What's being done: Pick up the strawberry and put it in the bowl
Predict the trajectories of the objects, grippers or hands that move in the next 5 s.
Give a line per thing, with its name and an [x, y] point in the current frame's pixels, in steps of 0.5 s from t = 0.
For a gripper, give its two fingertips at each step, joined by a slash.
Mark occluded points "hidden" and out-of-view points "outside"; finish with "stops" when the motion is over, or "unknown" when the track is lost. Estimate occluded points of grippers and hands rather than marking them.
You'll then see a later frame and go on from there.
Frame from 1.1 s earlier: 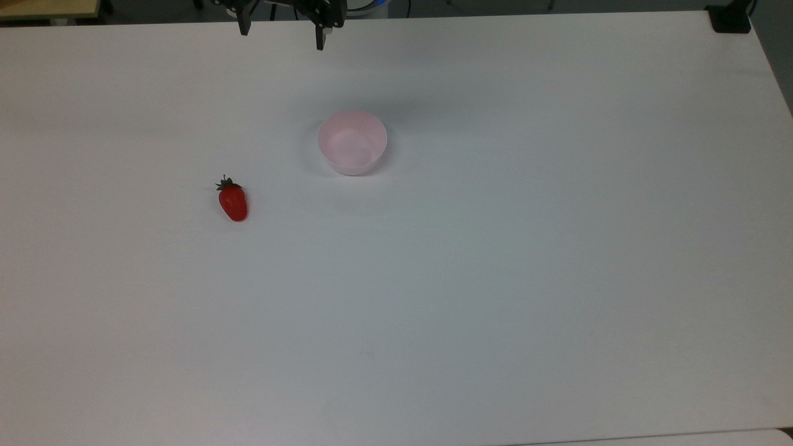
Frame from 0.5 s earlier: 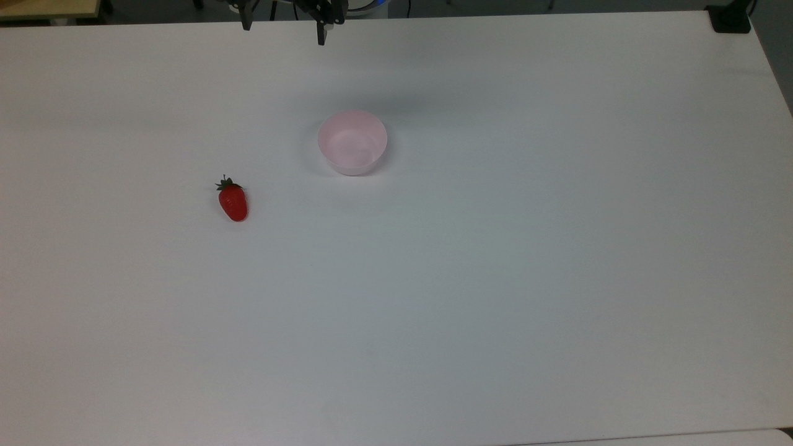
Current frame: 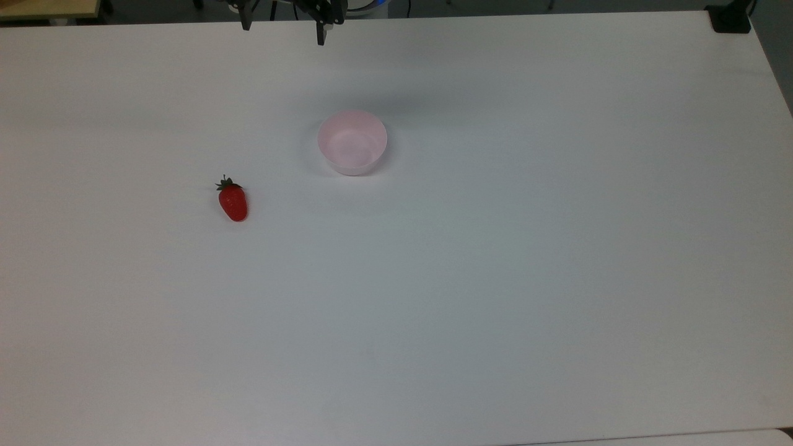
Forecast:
red strawberry: [233, 201] [233, 201] [233, 201] [233, 201] [233, 201] [233, 201] [233, 200] [246, 181] [292, 140] [341, 134] [342, 147]
gripper: [252, 27]/[318, 40] [251, 27]/[317, 41] [235, 36]/[303, 47] [192, 90]/[257, 95] [176, 166]/[233, 169] [200, 196]/[242, 197] [218, 205]/[250, 205] [224, 190]/[251, 190] [286, 140]/[312, 136] [330, 136]/[355, 131] [324, 137]/[364, 129]

